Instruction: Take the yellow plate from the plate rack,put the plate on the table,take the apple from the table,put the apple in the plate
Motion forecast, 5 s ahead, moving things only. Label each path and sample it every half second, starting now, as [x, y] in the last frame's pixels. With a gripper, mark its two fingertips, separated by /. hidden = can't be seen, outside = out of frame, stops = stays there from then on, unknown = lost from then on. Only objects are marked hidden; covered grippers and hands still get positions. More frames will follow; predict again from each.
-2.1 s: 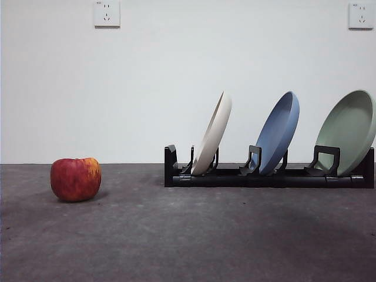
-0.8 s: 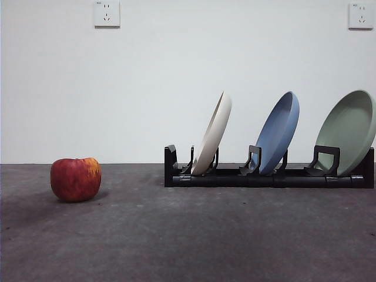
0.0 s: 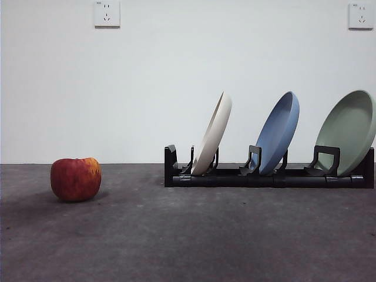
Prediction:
pale yellow plate: [211, 133] [211, 133] [211, 133] [211, 133] [211, 133] [211, 133] [212, 132] [212, 123] [205, 94] [183, 39] [168, 78]
left gripper: outside outside [196, 33]/[167, 65] [222, 81]/[192, 98] [230, 102]/[199, 110] [229, 114]/[204, 117] [226, 113]/[216, 115] [226, 107]/[217, 108] [217, 72]/[209, 72] [195, 5]/[188, 4] [180, 56]/[174, 52]
right gripper: outside outside outside outside [327, 0]/[351, 6] [321, 0]/[345, 11] [320, 0]/[344, 18] [320, 0]/[344, 18] [320, 0]/[343, 17] [317, 0]/[341, 13] [317, 0]/[340, 9]

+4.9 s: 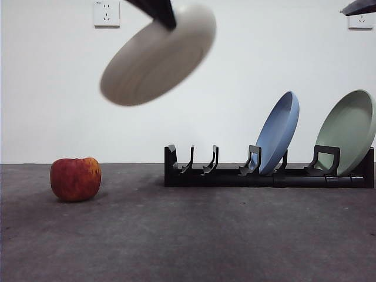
pale yellow plate: [158, 55] [191, 136] [175, 207] [175, 215] stops
left gripper: [172, 28]/[166, 25] [198, 129]/[195, 121] [179, 226]/[178, 213] [189, 247]/[180, 228] [199, 186]/[182, 173] [194, 83]/[170, 86] outside outside outside outside outside
right gripper: [317, 0]/[341, 12] [316, 0]/[340, 2] outside outside outside outside [275, 0]/[306, 8] [206, 0]/[243, 25] [135, 32]/[178, 64] [67, 98]/[116, 118] [45, 139]/[98, 151]

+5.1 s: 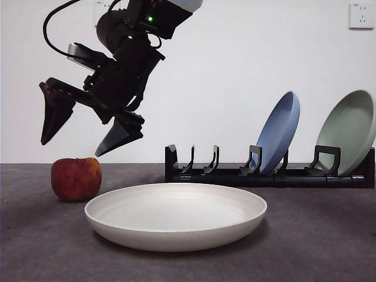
red apple: [76, 179] [76, 179] [82, 169] [112, 135] [151, 134] [169, 179] [180, 194] [175, 194] stops
right gripper: [43, 144]/[96, 155] [42, 173]/[99, 179] [62, 166]/[104, 169] [93, 131]/[135, 135] [132, 130]/[176, 132] [149, 178]/[196, 176] [159, 192]/[208, 190] [154, 192]/[203, 192] [156, 137]/[215, 149] [247, 0]/[300, 35] outside

